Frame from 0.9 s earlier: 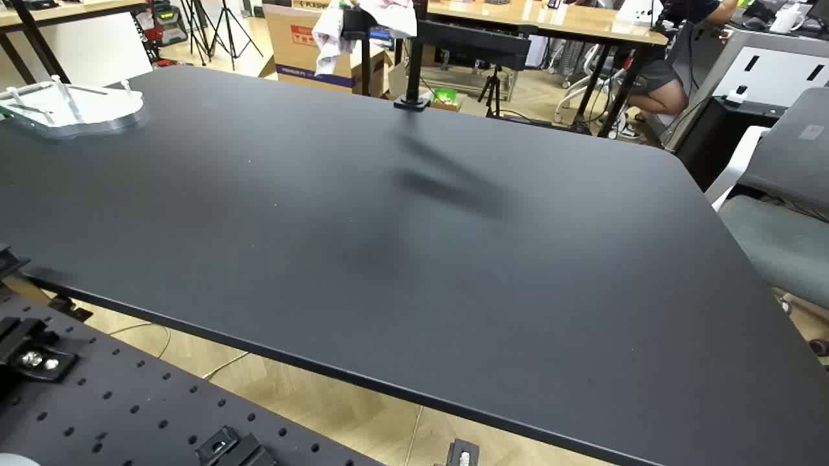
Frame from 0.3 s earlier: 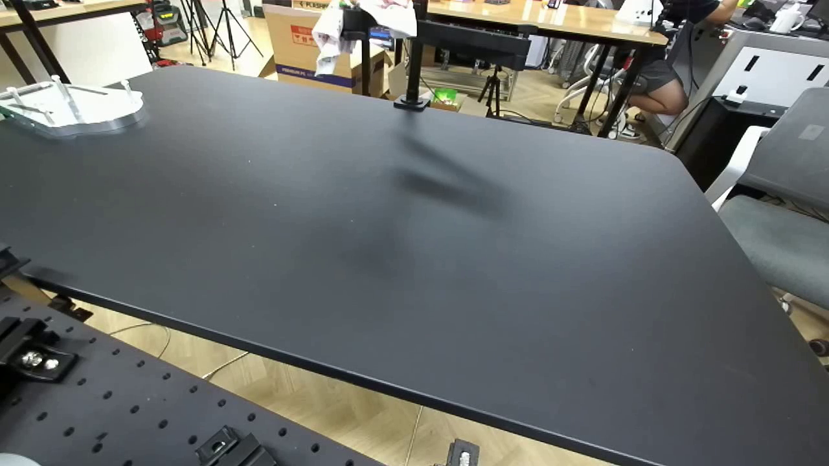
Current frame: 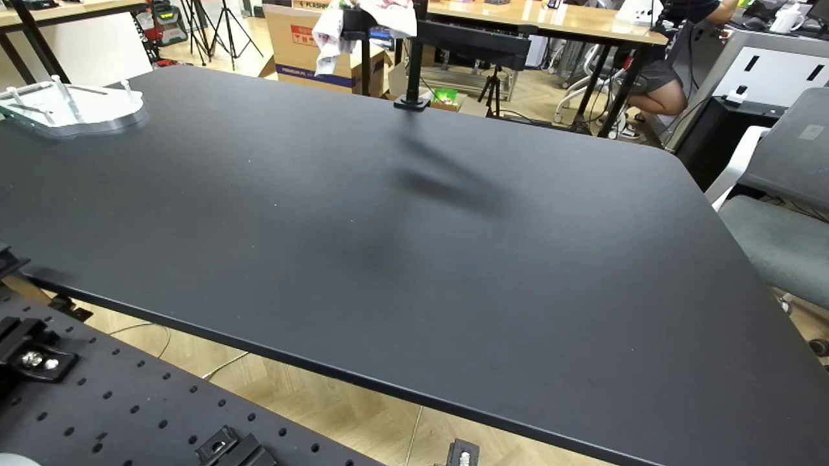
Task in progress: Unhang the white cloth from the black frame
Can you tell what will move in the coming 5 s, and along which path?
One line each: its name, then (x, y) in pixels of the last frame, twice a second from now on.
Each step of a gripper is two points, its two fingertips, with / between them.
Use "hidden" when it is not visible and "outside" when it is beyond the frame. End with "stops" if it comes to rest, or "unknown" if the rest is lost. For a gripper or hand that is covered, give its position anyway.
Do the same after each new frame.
white patterned cloth: (359, 21) (359, 21) (359, 21) (359, 21) (359, 21) (359, 21) (356, 24) (349, 24) (296, 10) (272, 26) (270, 74)
black gripper: outside outside outside outside outside outside outside outside outside (269, 5)/(277, 4) (258, 25)/(269, 23)

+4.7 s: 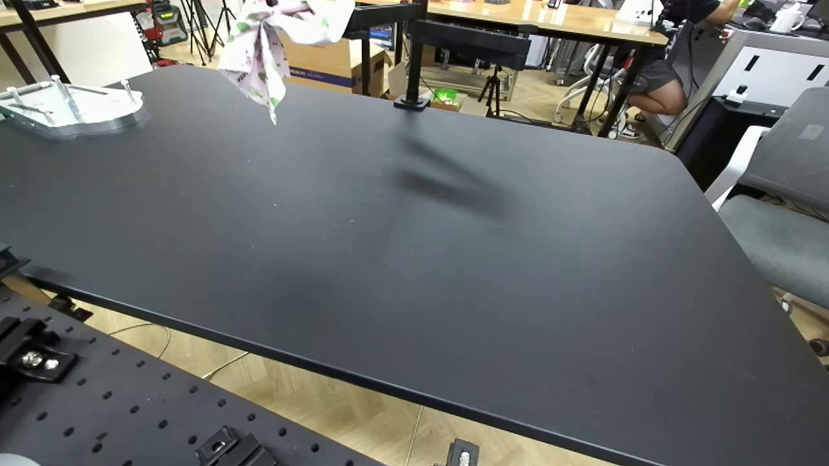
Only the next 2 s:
white patterned cloth: (277, 41) (263, 102) (249, 163) stops
black gripper: (269, 5)/(277, 4) (247, 42)/(262, 40) (225, 79)/(247, 76) (202, 80)/(256, 75) (188, 80)/(262, 74)

